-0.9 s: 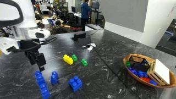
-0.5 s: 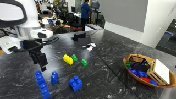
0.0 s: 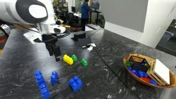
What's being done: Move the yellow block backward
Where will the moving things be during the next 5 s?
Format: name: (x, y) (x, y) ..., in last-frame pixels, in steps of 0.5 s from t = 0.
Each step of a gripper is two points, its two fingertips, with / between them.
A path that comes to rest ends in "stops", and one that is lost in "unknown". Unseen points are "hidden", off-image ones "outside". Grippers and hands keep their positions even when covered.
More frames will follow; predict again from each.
yellow block: (68, 60) (68, 60) (68, 60) (68, 60) (68, 60) (68, 60) (68, 60) (68, 60) (68, 59) (66, 55) (62, 51)
gripper: (58, 61)/(51, 56) (60, 59)/(54, 54) (61, 58)/(56, 53) (62, 57)/(62, 52) (62, 56)/(63, 50) (65, 59)/(67, 53) (67, 60)/(69, 53) (66, 61)/(68, 55) (67, 61)/(67, 58) (67, 57)/(67, 55) (62, 51)/(62, 49)

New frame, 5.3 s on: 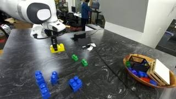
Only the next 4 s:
yellow block: (57, 48) (48, 55) (35, 64) (21, 73) (16, 76) (8, 80) (11, 84) (15, 84) (16, 84)
gripper: (57, 51)/(56, 48) (48, 58)/(46, 55) (38, 64)/(34, 62) (26, 74)/(19, 72) (23, 77)/(16, 75) (16, 79)/(8, 78) (17, 83)/(10, 83) (20, 82)/(5, 82) (20, 81)/(2, 81)

